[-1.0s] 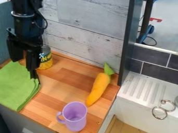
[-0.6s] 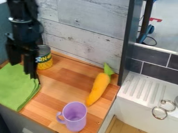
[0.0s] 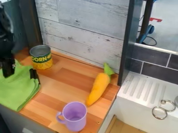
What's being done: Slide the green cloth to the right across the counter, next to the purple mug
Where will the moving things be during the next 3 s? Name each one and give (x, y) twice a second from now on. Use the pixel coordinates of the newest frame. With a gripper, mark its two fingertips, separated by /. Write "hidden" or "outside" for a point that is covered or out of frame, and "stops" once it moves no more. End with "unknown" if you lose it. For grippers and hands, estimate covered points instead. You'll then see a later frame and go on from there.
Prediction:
green cloth: (12, 85) (12, 85) (17, 87) (31, 92) (45, 97) (47, 101) (48, 103)
purple mug: (74, 116) (74, 116) (74, 116) (74, 116) (74, 116) (76, 118) (77, 118)
black robot gripper: (0, 69)/(8, 77) (0, 81)/(14, 87) (6, 85)/(20, 91) (20, 89)/(34, 95) (34, 93)/(49, 99) (30, 89)/(46, 94) (28, 86)/(44, 92)

